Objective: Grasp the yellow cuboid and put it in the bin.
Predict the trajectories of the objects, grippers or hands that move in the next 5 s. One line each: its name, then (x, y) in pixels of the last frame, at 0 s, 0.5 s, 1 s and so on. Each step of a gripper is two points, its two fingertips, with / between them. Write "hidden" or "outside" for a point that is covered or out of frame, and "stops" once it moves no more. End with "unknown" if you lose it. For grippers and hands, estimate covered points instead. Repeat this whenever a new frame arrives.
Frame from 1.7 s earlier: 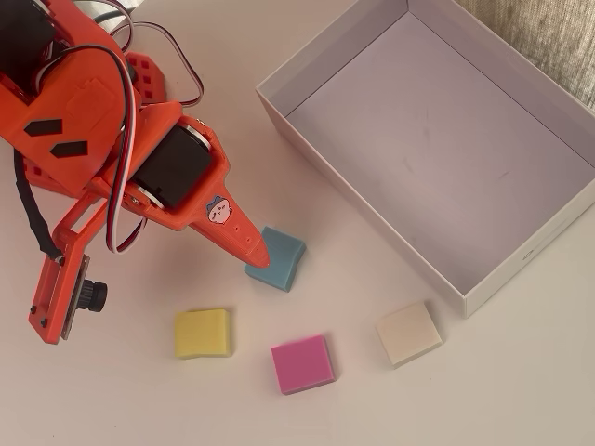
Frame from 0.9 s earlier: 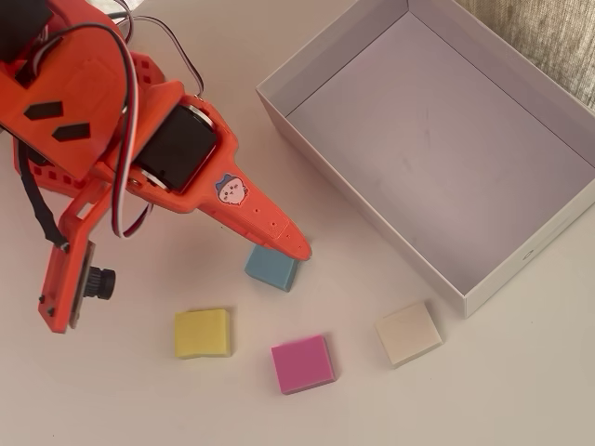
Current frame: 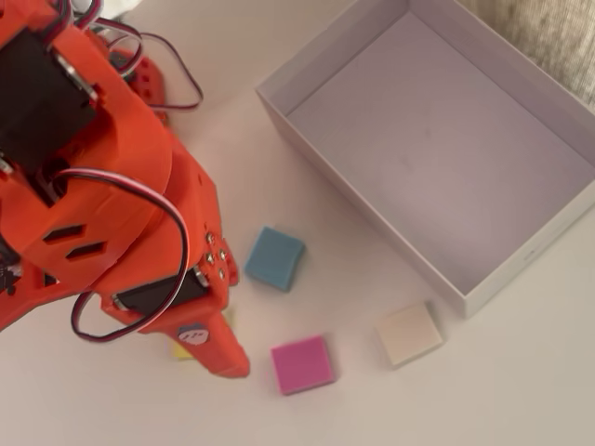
yellow cuboid: (203, 334) (203, 334) (203, 334) (202, 329) (200, 324) (293, 270) (467, 137) (457, 78) (472, 87) (478, 91) (478, 91)
gripper: (234, 284)/(240, 359) (193, 287)/(192, 361) (190, 290)/(188, 361) (195, 295)/(194, 364) (199, 298)/(199, 324) (249, 346)/(254, 374) (486, 106)/(511, 100) (445, 87)/(484, 69) (462, 137)/(569, 92) (287, 317)/(313, 309) (229, 283)/(259, 303)

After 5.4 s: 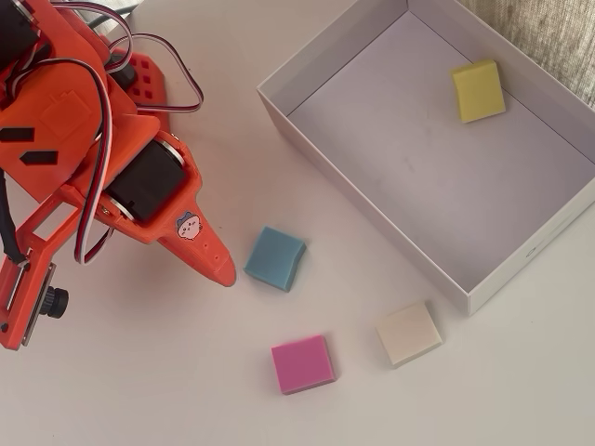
gripper: (222, 278)/(228, 283) (209, 284)/(209, 284) stops

